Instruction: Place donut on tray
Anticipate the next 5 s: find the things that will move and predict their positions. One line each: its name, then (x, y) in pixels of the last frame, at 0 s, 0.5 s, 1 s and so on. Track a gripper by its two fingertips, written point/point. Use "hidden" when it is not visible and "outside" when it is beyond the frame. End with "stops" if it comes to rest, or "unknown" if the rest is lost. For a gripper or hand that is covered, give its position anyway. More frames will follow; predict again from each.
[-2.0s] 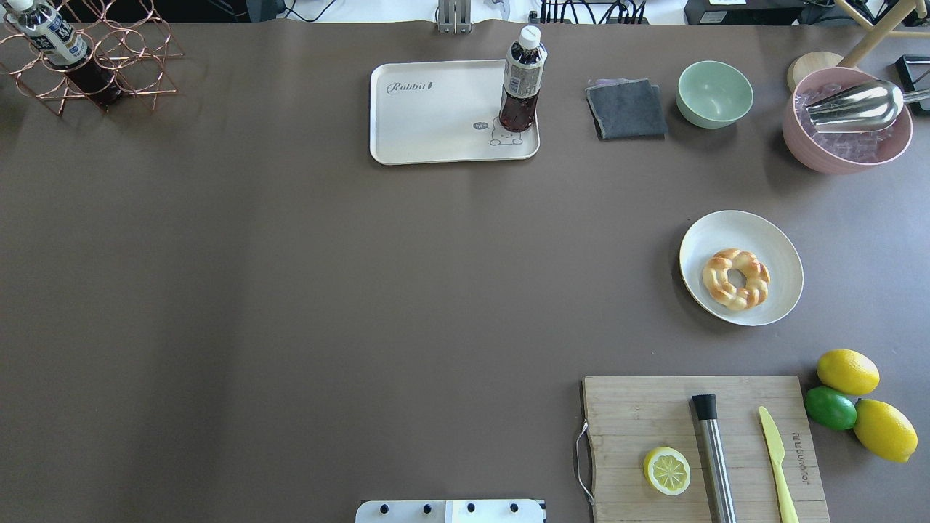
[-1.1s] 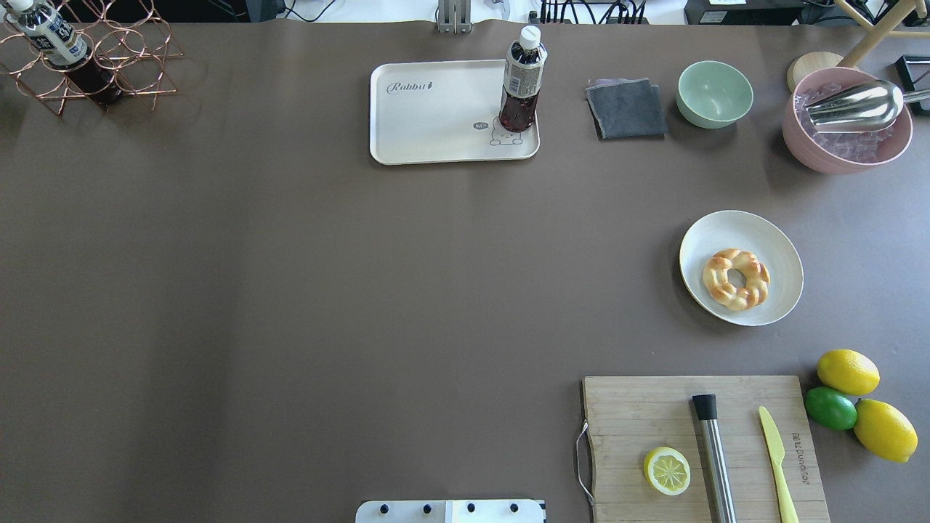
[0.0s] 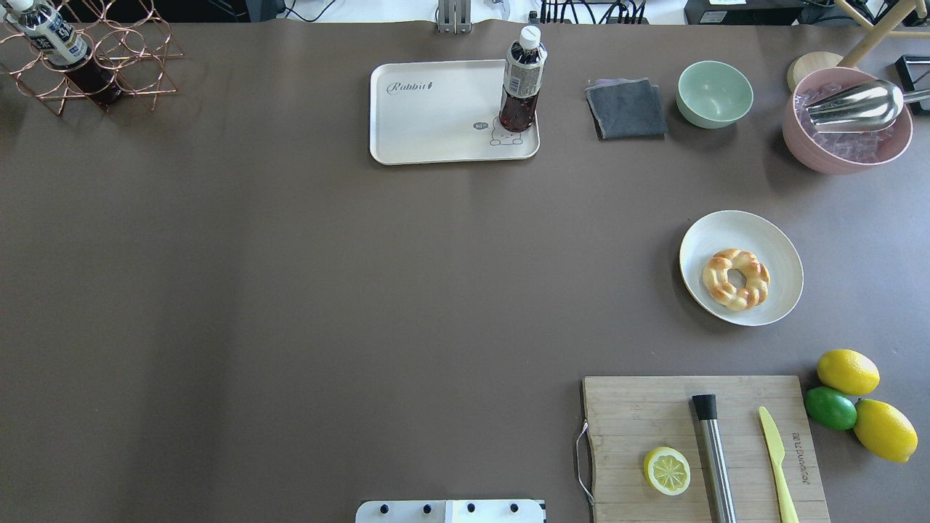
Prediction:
white round plate: (741, 267) (741, 267) (741, 267) (741, 267) (741, 267) (741, 267) (710, 256) (676, 244) (617, 229) (528, 221) (468, 240)
golden twisted donut: (735, 279) (735, 279) (735, 279) (735, 279) (735, 279) (735, 279) (704, 268) (670, 256) (610, 242) (523, 232) (465, 252)
robot's left gripper: outside outside outside outside outside outside outside outside outside (118, 249)/(171, 232) (227, 272)/(282, 250)
robot's right gripper: outside outside (865, 247)/(915, 244) (796, 261)/(842, 260) (777, 266)/(822, 265) (772, 269)/(806, 269) (776, 265)/(778, 265) (743, 245)/(745, 246) (678, 238)/(680, 239) (589, 232)/(591, 233) (537, 259)/(540, 260)

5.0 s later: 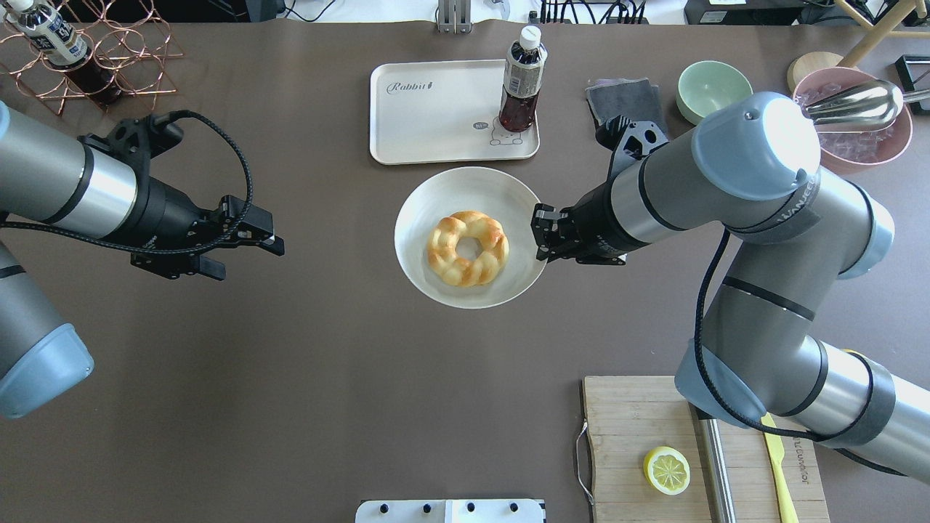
white round plate: (471, 237) (444, 272) (419, 286) (410, 286) (409, 281) (411, 275) (409, 244) (404, 198) (402, 148) (412, 109) (425, 104)
golden twisted donut: (468, 248) (441, 283) (416, 297) (407, 298) (406, 293) (408, 287) (406, 255) (403, 208) (402, 156) (411, 116) (424, 111)
robot's left gripper: (222, 271)/(277, 250) (280, 267)/(335, 246) (303, 275)/(357, 257) (315, 284)/(364, 266) (318, 289)/(364, 274) (333, 288)/(356, 281) (346, 286)/(348, 285) (345, 271)/(347, 270) (344, 172)/(346, 171) (359, 133)/(360, 132) (384, 131)/(385, 130)
robot's right gripper: (540, 254)/(542, 255) (513, 292)/(515, 292) (494, 299)/(497, 300) (482, 301)/(485, 302) (484, 296)/(486, 297) (485, 289)/(488, 290) (484, 288)/(488, 290) (505, 252)/(553, 273) (592, 225)/(653, 246) (713, 210)/(774, 221) (786, 216)/(847, 221)

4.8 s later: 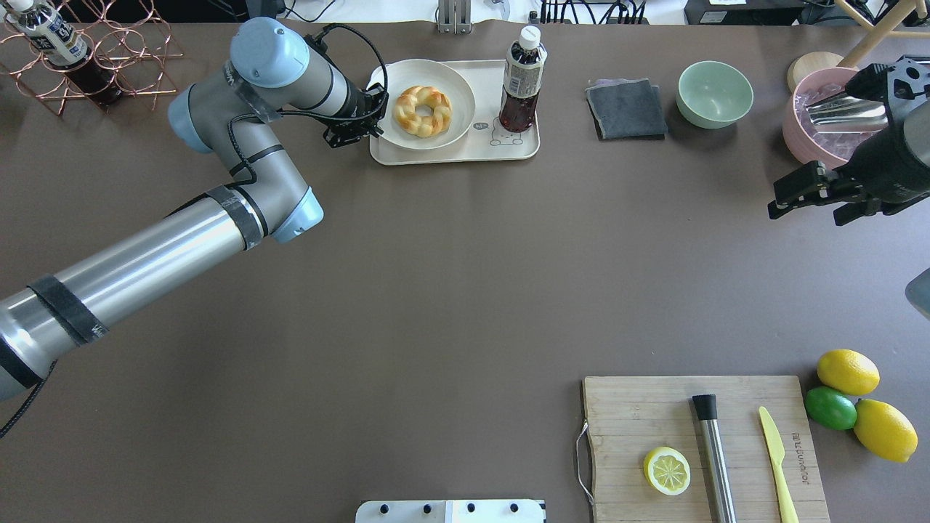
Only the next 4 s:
robot's left gripper: (378, 133)/(379, 132) (389, 130)/(390, 128) (354, 137)/(386, 114) (138, 140)/(195, 135) outside outside outside outside outside
robot's right gripper: (773, 214)/(834, 219) (792, 218)/(853, 223) (799, 215)/(859, 219) (851, 196)/(909, 196) outside outside outside outside outside

